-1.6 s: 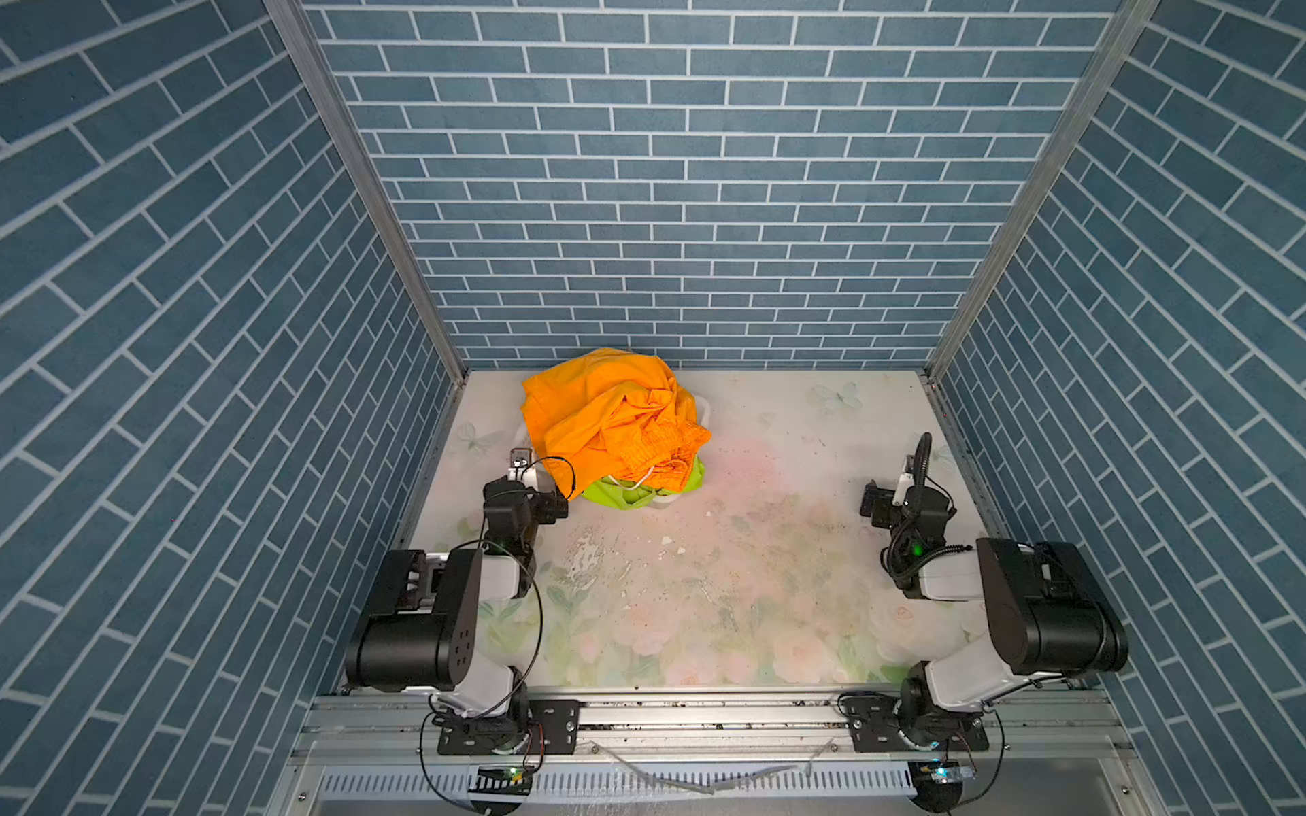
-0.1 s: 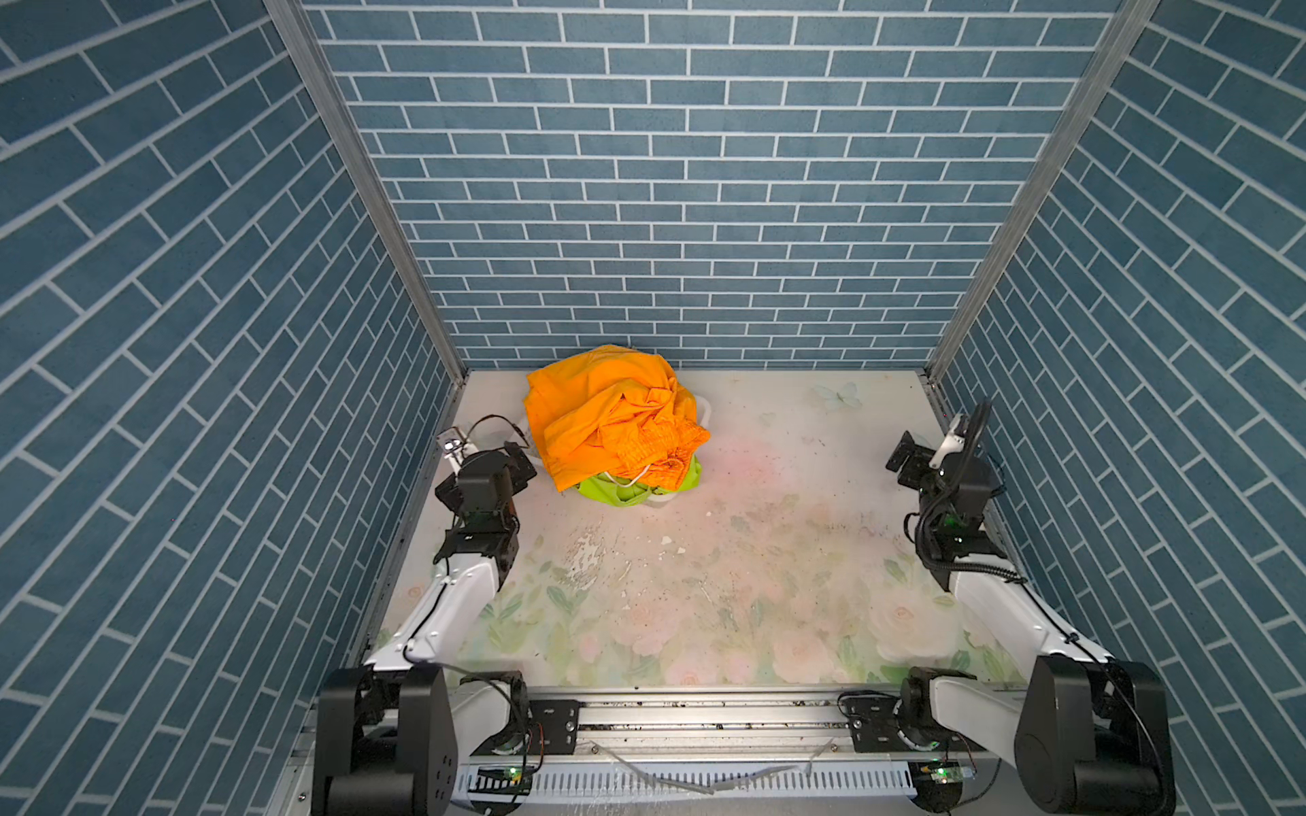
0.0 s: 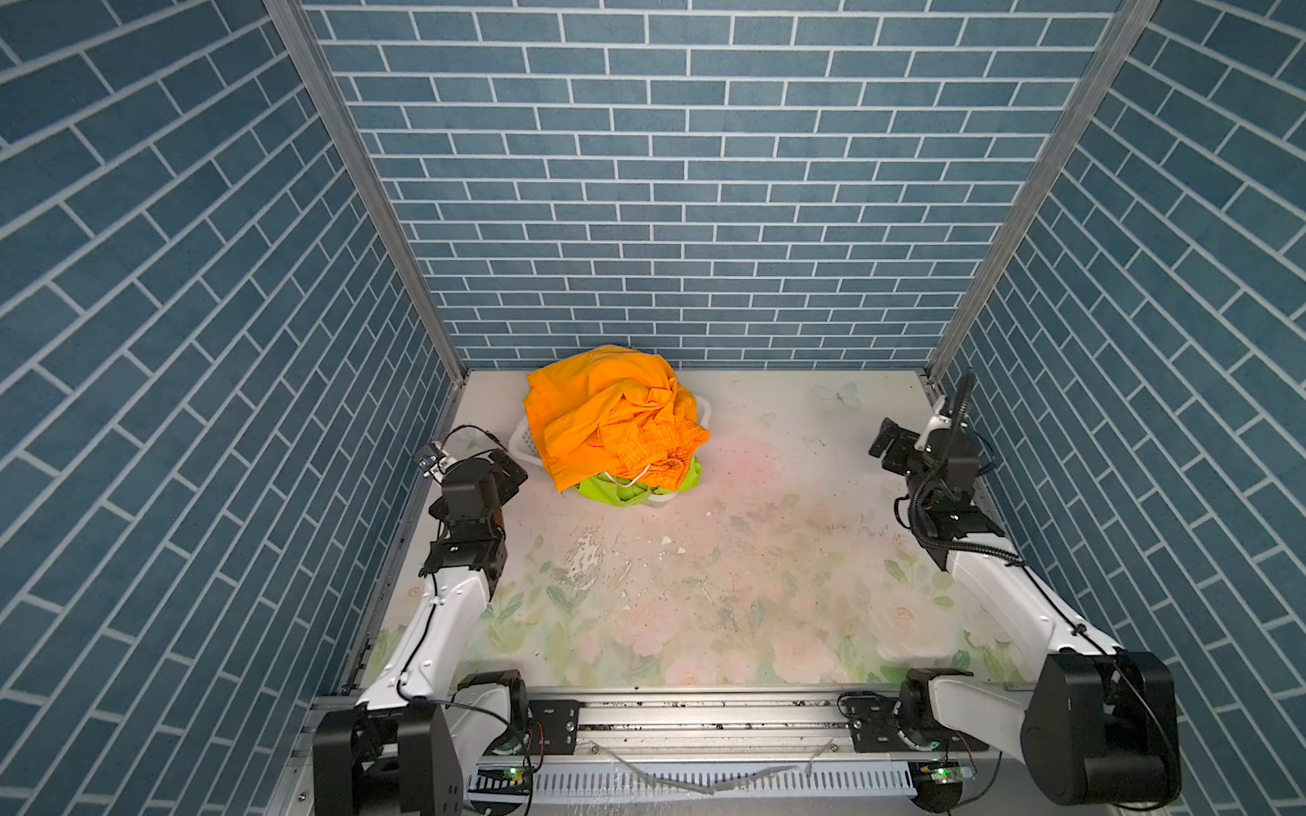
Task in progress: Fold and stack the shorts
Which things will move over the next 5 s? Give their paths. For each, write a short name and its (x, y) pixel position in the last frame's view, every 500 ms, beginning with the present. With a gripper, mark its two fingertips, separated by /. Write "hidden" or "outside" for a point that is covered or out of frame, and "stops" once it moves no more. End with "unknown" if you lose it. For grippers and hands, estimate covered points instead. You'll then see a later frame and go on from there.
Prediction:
orange shorts: (614, 418) (613, 418) (629, 422) (690, 435) (857, 414) (894, 410) (907, 403) (904, 401) (902, 400) (853, 414) (748, 445)
white laundry basket: (610, 439) (610, 439) (629, 441) (698, 451) (855, 439) (897, 432) (910, 425) stops
lime green shorts: (637, 465) (637, 465) (656, 469) (731, 481) (833, 453) (862, 441) (875, 432) stops
robot's left gripper: (460, 489)/(501, 453) (504, 503)/(534, 464) (536, 511)/(567, 476) (582, 511)/(622, 487) (634, 494)/(678, 477) (644, 490)/(690, 476) (647, 485)/(694, 475) (657, 431)/(707, 427) (695, 434)/(742, 434) (689, 446)/(736, 447) (629, 412)/(677, 404)
robot's right gripper: (884, 421)/(936, 440) (710, 432)/(754, 431) (682, 444)/(701, 442) (780, 450)/(785, 452) (914, 479)/(918, 486) (942, 492)/(945, 499) (946, 474)/(952, 486) (949, 443)/(988, 488) (891, 433)/(920, 450) (917, 409)/(923, 412) (772, 320)/(778, 321)

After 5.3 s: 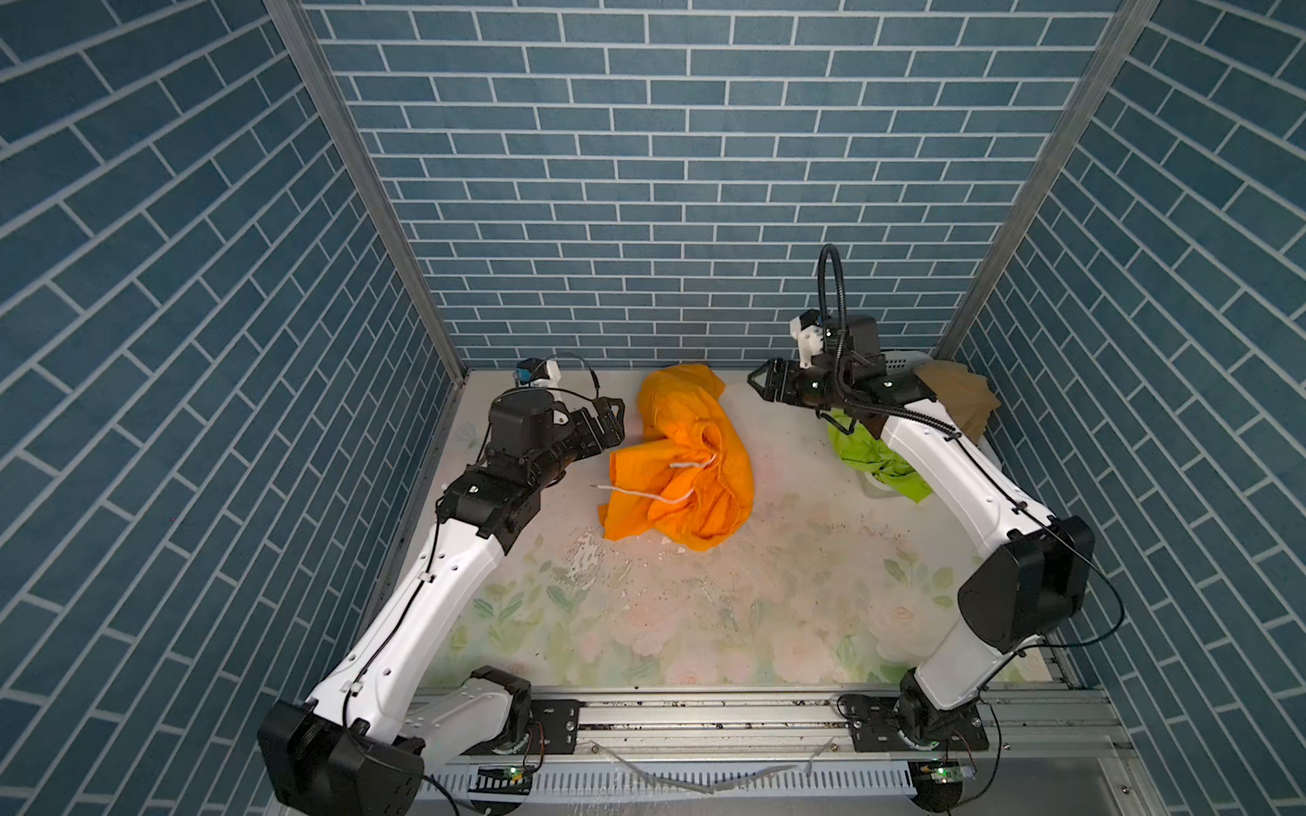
orange shorts: (686, 463) (680, 461) (673, 457) (684, 442) (688, 446) (686, 449) (686, 449) (686, 449) (682, 444) (679, 438) (667, 443)
robot's left gripper: (575, 422)/(622, 406) (593, 473)/(636, 456) (609, 487)/(651, 470) (634, 493)/(675, 480) (637, 472)/(679, 459) (634, 491)/(676, 478) (641, 519)/(682, 507) (663, 523)/(680, 518) (683, 495)/(684, 495) (676, 439)/(677, 439) (628, 439)/(628, 439)
robot's right gripper: (748, 378)/(778, 384) (729, 514)/(765, 512) (719, 508)/(724, 508) (743, 411)/(745, 410) (673, 399)/(688, 396) (725, 484)/(763, 481) (730, 519)/(767, 523) (728, 510)/(764, 515) (724, 506)/(759, 514) (718, 518)/(753, 522) (693, 505)/(727, 503)

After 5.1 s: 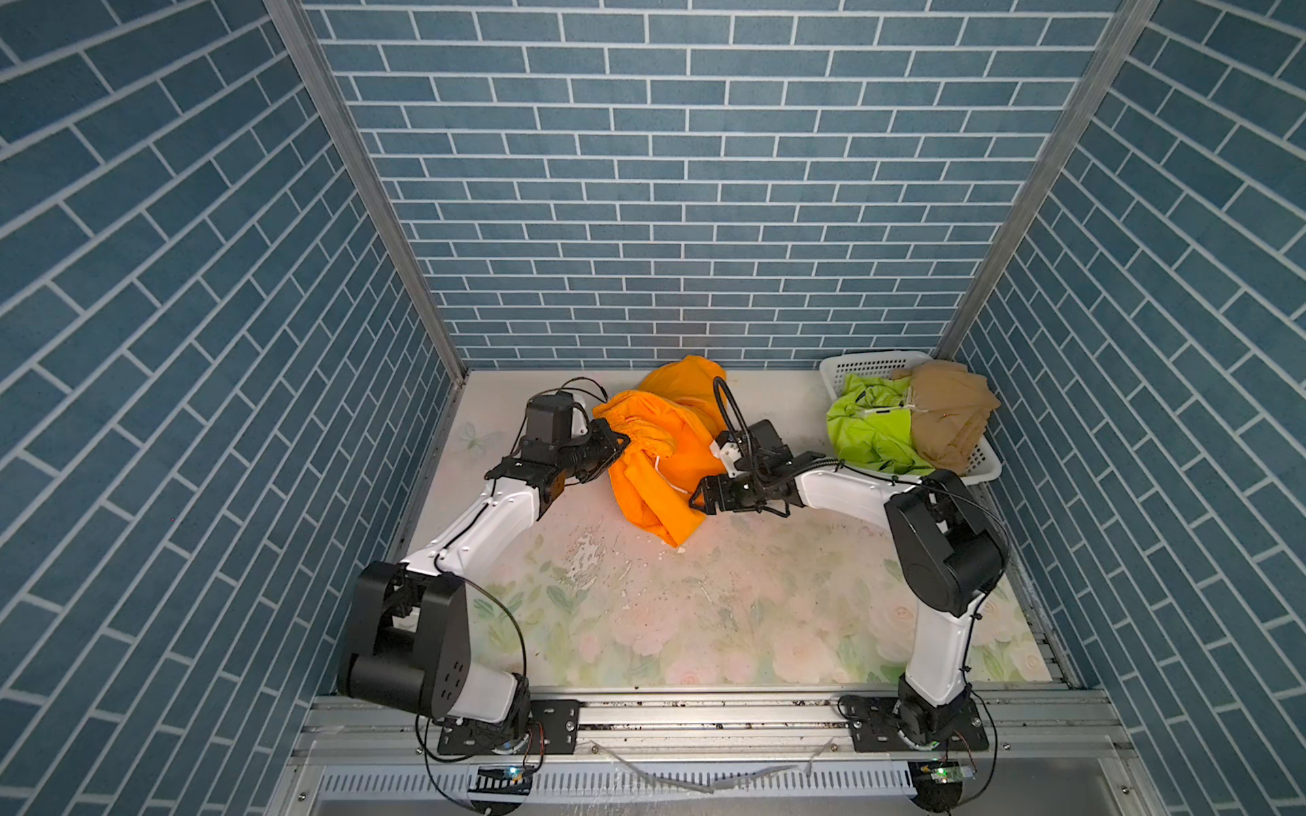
orange shorts: (665, 445) (669, 447) (712, 459) (713, 459) (714, 459) (714, 459) (714, 459) (716, 452) (713, 444) (705, 443) (698, 448)
robot's left gripper: (628, 440)/(629, 439) (623, 439)/(625, 437) (618, 451)/(622, 446) (660, 516)/(684, 502) (665, 540)/(692, 520) (670, 530)/(684, 503) (672, 506)/(673, 504) (658, 451)/(658, 450) (642, 445)/(643, 444) (594, 393)/(595, 392) (597, 457)/(598, 456)
robot's right gripper: (691, 503)/(723, 501) (726, 479)/(727, 479) (803, 458)/(804, 458) (789, 481)/(828, 473) (780, 491)/(818, 488) (781, 490)/(820, 488) (776, 505)/(813, 503) (715, 530)/(748, 514) (708, 537)/(725, 525) (809, 457)/(811, 457) (819, 484)/(821, 484)

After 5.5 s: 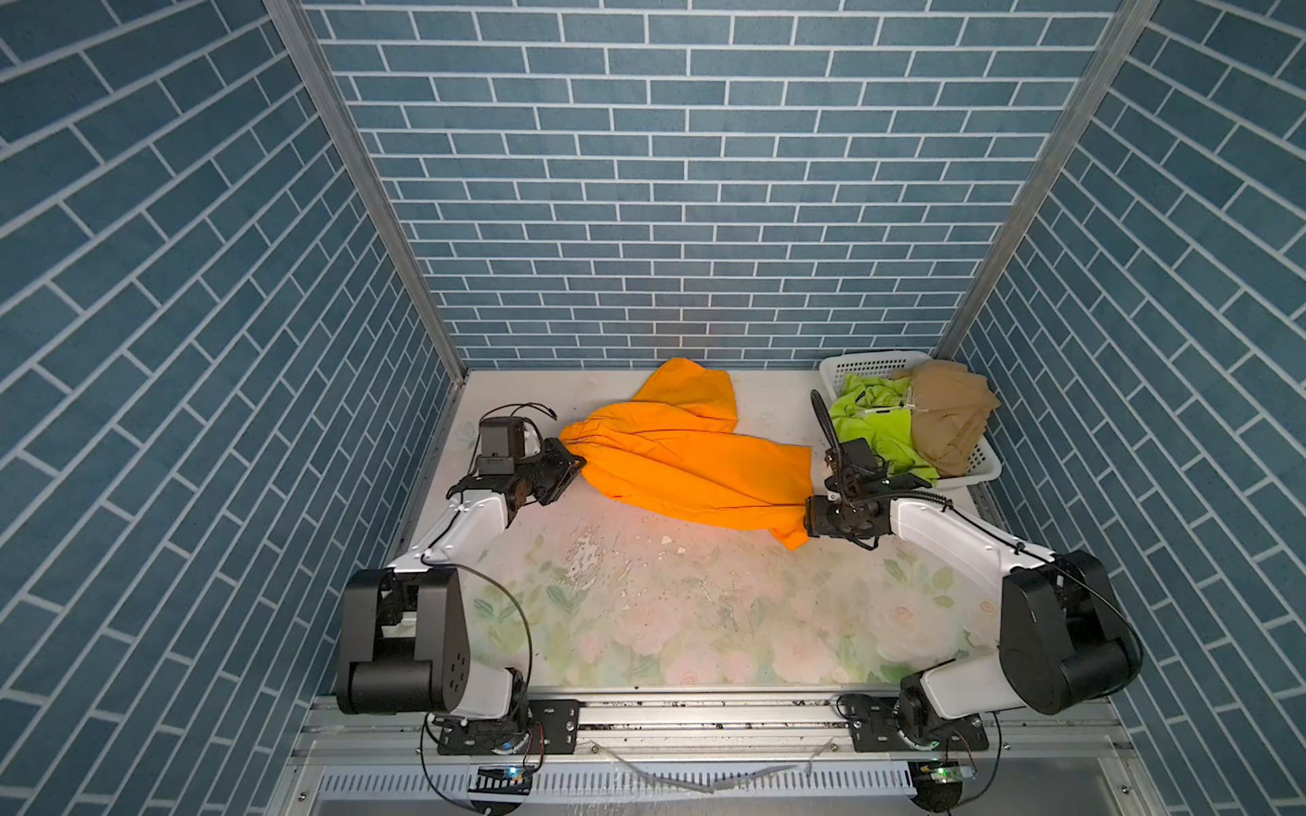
orange shorts: (690, 453) (690, 457) (684, 438) (684, 440) (684, 454) (685, 452) (702, 416) (722, 351) (708, 411) (684, 513) (683, 488)
robot's left gripper: (584, 462)/(585, 461) (586, 470)/(587, 469) (594, 399)/(595, 398) (586, 489)/(586, 488) (593, 507)/(594, 506) (594, 507)/(595, 506) (582, 396)/(583, 395) (562, 299)/(563, 298) (517, 271)/(518, 270) (574, 439)/(575, 437) (578, 370)/(578, 369)
robot's right gripper: (805, 524)/(837, 525) (790, 546)/(814, 550) (829, 383)/(831, 383) (821, 541)/(850, 545) (788, 522)/(819, 541) (792, 508)/(793, 510) (852, 367)/(853, 368) (902, 295)/(904, 296) (999, 213)/(1001, 214) (802, 382)/(803, 383) (820, 342)/(821, 343)

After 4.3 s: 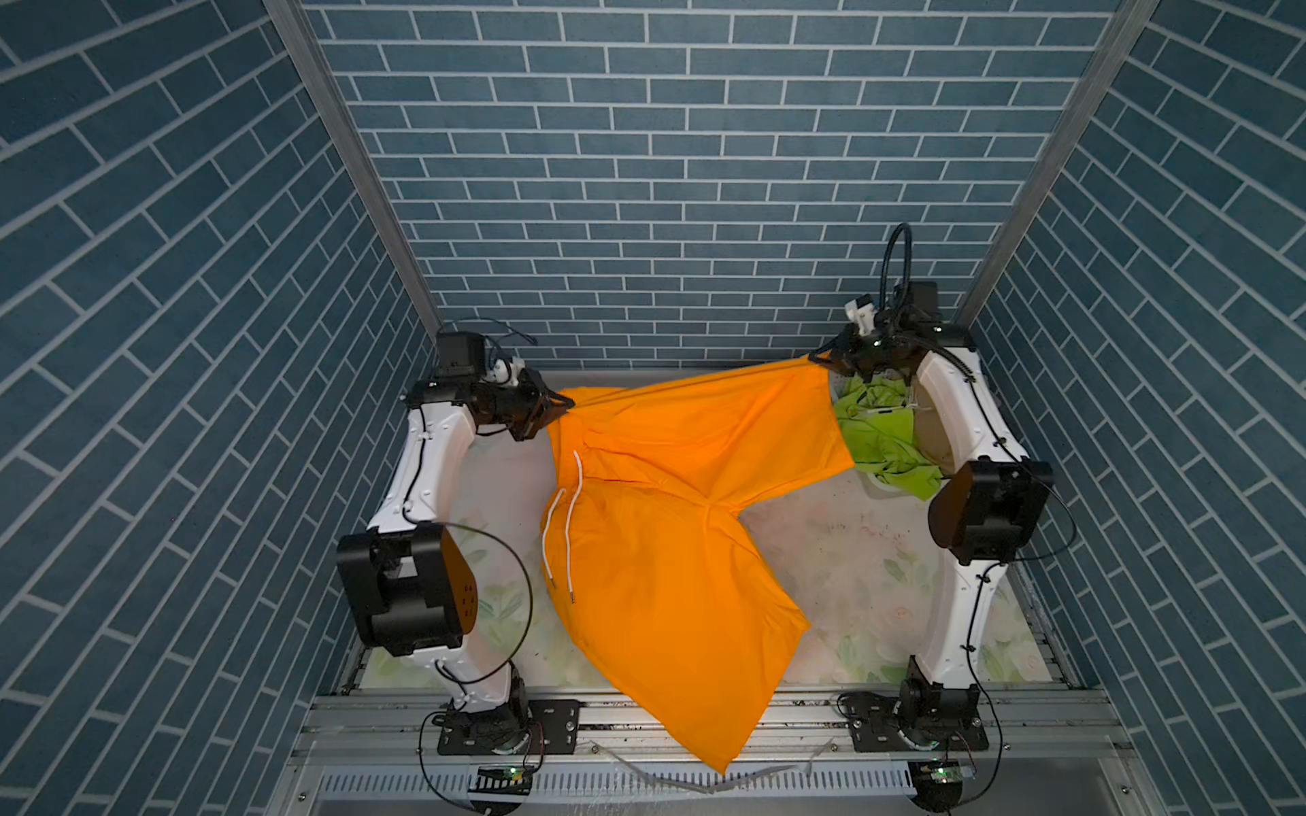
orange shorts: (682, 528) (688, 483) (673, 496) (666, 505) (663, 507) (669, 488) stops
robot's left gripper: (568, 402)/(568, 400) (582, 387)/(583, 386) (566, 436)/(567, 435) (536, 483)/(537, 481) (542, 527)/(544, 526) (548, 497)/(549, 496) (533, 528)/(535, 527) (536, 557)/(539, 552) (481, 527)/(515, 486) (537, 512)/(569, 476) (524, 528)/(555, 491)
robot's right gripper: (817, 352)/(818, 353) (815, 323)/(816, 324) (795, 456)/(796, 456) (757, 538)/(759, 538) (774, 530)/(775, 531) (775, 451)/(776, 452) (772, 552)/(774, 553) (775, 541)/(776, 542) (763, 490)/(799, 494) (738, 424)/(772, 428) (744, 430)/(747, 431)

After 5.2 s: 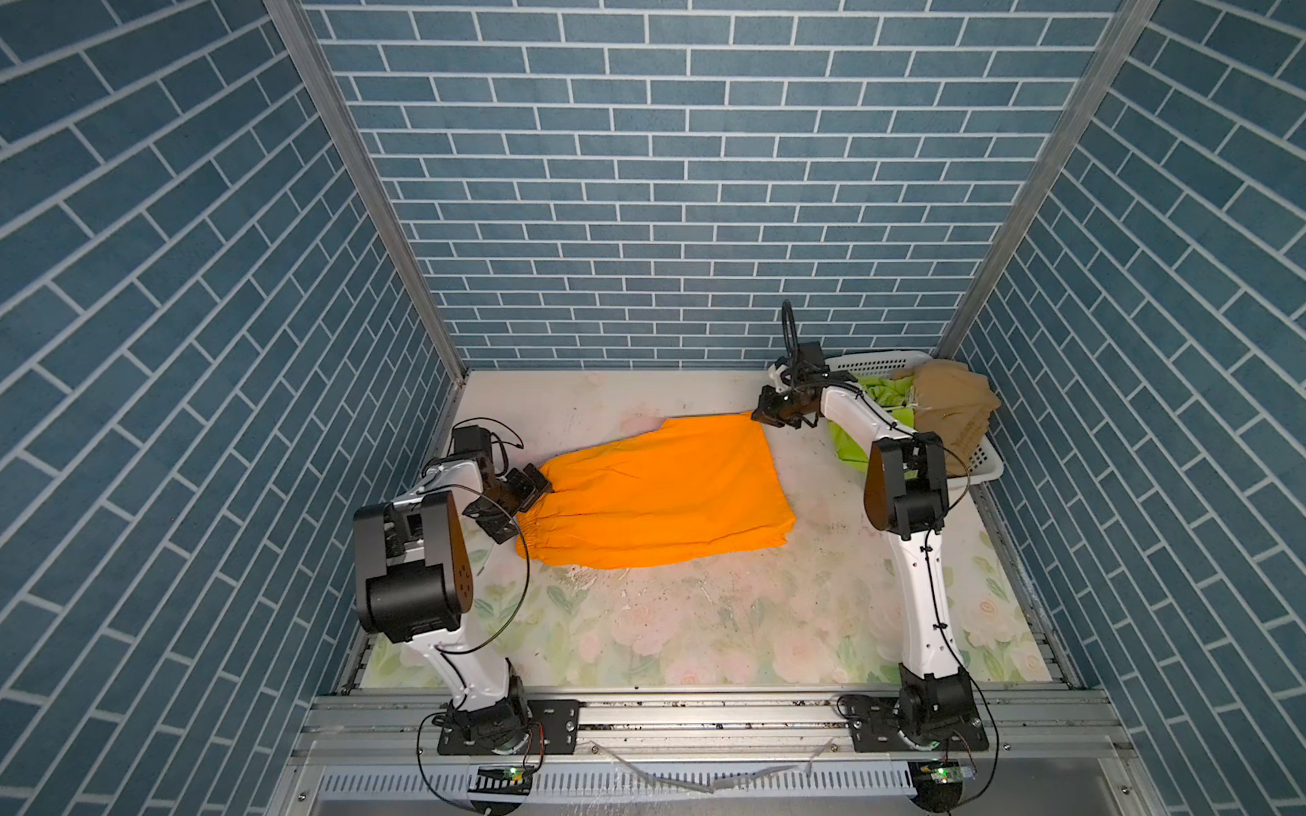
orange shorts: (663, 496) (671, 488) (671, 488) (666, 488) (663, 488) (665, 488) (666, 487) (670, 486) (676, 485) (685, 483) (689, 482)
robot's left gripper: (520, 528)/(551, 491) (516, 525)/(547, 488) (554, 484)/(588, 452) (547, 501)/(578, 468) (519, 485)/(556, 454) (501, 539)/(540, 510) (520, 515)/(548, 494) (541, 502)/(547, 499) (553, 492)/(555, 491) (570, 449)/(572, 448) (585, 436)/(587, 436)
robot's right gripper: (752, 416)/(753, 417) (755, 418)/(781, 429) (731, 467)/(766, 475) (744, 525)/(780, 533) (749, 528)/(786, 537) (735, 485)/(772, 492) (744, 491)/(779, 502) (748, 491)/(782, 503) (748, 494)/(783, 507) (680, 433)/(707, 449) (645, 401)/(667, 423)

